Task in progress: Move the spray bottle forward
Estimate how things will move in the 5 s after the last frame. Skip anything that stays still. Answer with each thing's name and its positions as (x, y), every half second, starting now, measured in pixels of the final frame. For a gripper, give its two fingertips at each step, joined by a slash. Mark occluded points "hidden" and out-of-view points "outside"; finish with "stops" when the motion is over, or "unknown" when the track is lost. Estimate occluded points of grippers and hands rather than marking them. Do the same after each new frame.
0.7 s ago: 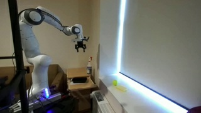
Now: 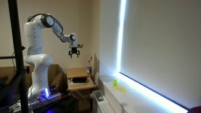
white spray bottle with red nozzle: (90, 67) (90, 67) (90, 67) (90, 67) (90, 67) (90, 67) (89, 66) (89, 66) (89, 66) (82, 65) (77, 67)
gripper: (78, 58)/(72, 58) (82, 53)/(76, 54) (82, 56)/(77, 57) (86, 59)/(82, 59) (88, 57)/(85, 57) (90, 58)/(86, 58) (92, 61)/(89, 61) (92, 61)/(90, 61) (92, 61)/(91, 61) (85, 60)/(83, 59) (79, 61)/(77, 61)

